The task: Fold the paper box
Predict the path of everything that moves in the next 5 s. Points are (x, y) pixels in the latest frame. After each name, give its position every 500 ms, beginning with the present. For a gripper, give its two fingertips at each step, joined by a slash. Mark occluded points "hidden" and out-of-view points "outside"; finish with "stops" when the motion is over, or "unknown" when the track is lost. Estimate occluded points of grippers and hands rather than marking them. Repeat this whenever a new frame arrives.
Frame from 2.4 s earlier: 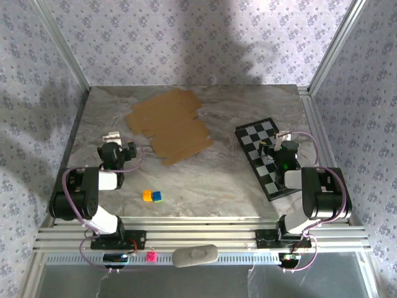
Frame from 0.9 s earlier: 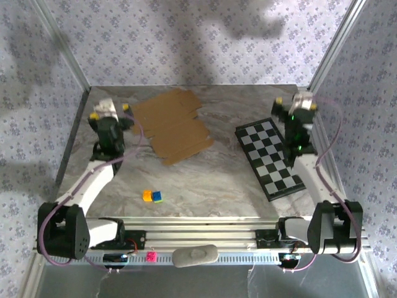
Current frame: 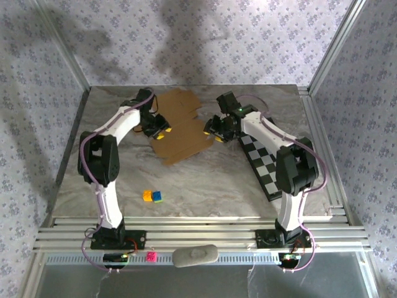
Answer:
brown cardboard box blank: (170, 126) (170, 126) (172, 136) (172, 137) (179, 142) (182, 144) stops
robot's left gripper: (163, 136)/(168, 131) (173, 146)/(178, 143) (178, 168)/(184, 167) (163, 126)/(170, 122) (176, 140)/(182, 137) (182, 144)/(189, 141) stops
robot's right gripper: (207, 132)/(216, 138) (208, 131)/(218, 138) (218, 120)/(227, 127) (215, 120)/(224, 127) (211, 117)/(218, 124) (211, 123)/(220, 128) (203, 128)/(212, 131) (203, 130)/(211, 132) (199, 126)/(206, 130) (213, 125)/(221, 129) (201, 132)/(210, 134)

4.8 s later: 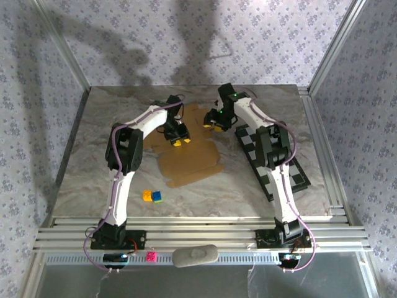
brown cardboard box blank: (181, 145) (181, 145) (180, 145) (180, 145) (180, 145) (180, 145) (180, 145) (180, 145) (180, 145) (179, 143) (193, 118)
robot's left gripper: (181, 145)/(187, 142) (181, 145)/(187, 142) (181, 145)/(187, 142) (180, 145)/(186, 142) (179, 145)/(186, 142) (178, 145)/(185, 143) (178, 145)/(185, 143) (178, 145)/(185, 143) (178, 145)/(185, 143) (177, 144)/(185, 141) (140, 94)/(145, 82)
robot's right gripper: (206, 126)/(215, 129) (202, 132)/(210, 135) (206, 129)/(216, 131) (201, 132)/(209, 134) (188, 129)/(195, 133) (186, 130)/(193, 135) (199, 108)/(206, 113) (205, 126)/(213, 129) (201, 132)/(208, 134) (203, 132)/(203, 132) (207, 88)/(207, 88)

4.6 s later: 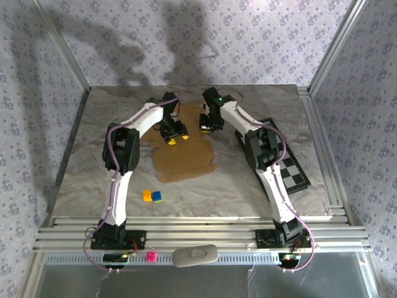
brown cardboard box blank: (179, 142) (196, 112) (199, 96) (188, 101) (192, 103) (197, 101) (200, 95) (205, 88) (206, 83) (209, 83) (211, 83)
robot's left gripper: (175, 143)/(184, 139) (138, 85)/(141, 71) (153, 76)/(150, 56) (156, 81)/(152, 63) (158, 79)/(158, 79) (162, 70)/(162, 70) (161, 70)/(161, 70) (173, 67)/(173, 67) (172, 66)/(172, 66) (178, 66)/(178, 66) (179, 69)/(179, 69)
robot's right gripper: (204, 131)/(204, 131) (209, 80)/(209, 80) (202, 94)/(202, 94) (193, 96)/(193, 96) (195, 101)/(195, 101) (203, 95)/(203, 95) (200, 95)/(212, 94) (219, 57)/(226, 70) (222, 71)/(225, 86) (212, 78)/(210, 95) (216, 77)/(212, 90)

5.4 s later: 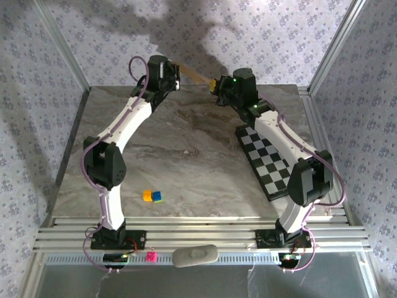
brown cardboard box blank: (210, 82) (201, 89) (198, 88) (196, 87) (192, 92) (188, 97) (188, 103) (185, 104) (187, 102) (189, 101) (191, 108)
robot's left gripper: (178, 70)/(178, 70) (148, 76)/(142, 54) (170, 110)/(163, 88) (169, 98)/(165, 89) (155, 84)/(155, 83) (143, 92)/(143, 92) (158, 104)/(158, 104) (165, 102)/(165, 102) (167, 100)/(167, 100) (169, 97)/(169, 97) (151, 98)/(157, 77)
robot's right gripper: (212, 83)/(212, 84) (207, 73)/(207, 73) (199, 71)/(199, 71) (196, 72)/(196, 73) (205, 71)/(201, 84) (239, 85)/(242, 102) (249, 102)/(252, 120) (213, 90)/(212, 109) (191, 89)/(192, 102) (191, 94)/(191, 98) (199, 90)/(199, 90)

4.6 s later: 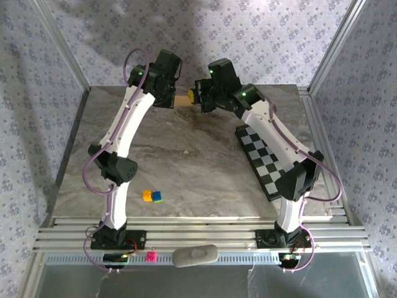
brown cardboard box blank: (189, 101) (192, 110) (198, 131) (203, 149) (200, 142) (201, 144) (202, 145) (202, 145) (199, 147) (194, 150) (194, 148)
robot's left gripper: (168, 97)/(168, 97) (137, 93)/(142, 71) (101, 101)/(111, 81) (104, 106)/(113, 87) (134, 108)/(139, 94) (168, 113)/(174, 102) (169, 121)/(175, 110) (176, 118)/(180, 110) (177, 117)/(177, 117) (172, 118)/(172, 118) (172, 116)/(172, 116)
robot's right gripper: (191, 96)/(191, 96) (201, 91)/(201, 92) (228, 112)/(228, 113) (211, 109)/(211, 110) (206, 107)/(206, 107) (209, 108)/(209, 109) (209, 108)/(209, 108) (209, 108)/(210, 108) (210, 107)/(211, 111) (206, 112)/(207, 123) (196, 108)/(197, 114)

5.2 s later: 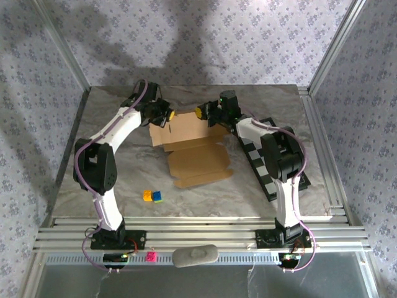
brown cardboard box blank: (194, 147) (193, 135) (193, 127) (193, 127) (194, 127) (194, 129) (194, 131) stops
robot's left gripper: (172, 115)/(172, 115) (134, 127)/(137, 121) (151, 138)/(151, 137) (163, 128)/(163, 127) (171, 122)/(172, 121) (177, 132)/(178, 132) (151, 111)/(156, 105) (137, 131)/(139, 128) (144, 121)/(148, 119) (148, 124)/(158, 125) (154, 125)/(159, 125)
robot's right gripper: (196, 110)/(196, 111) (202, 100)/(202, 100) (202, 94)/(202, 94) (202, 94)/(202, 94) (203, 94)/(203, 94) (202, 94)/(202, 94) (198, 102)/(198, 102) stops

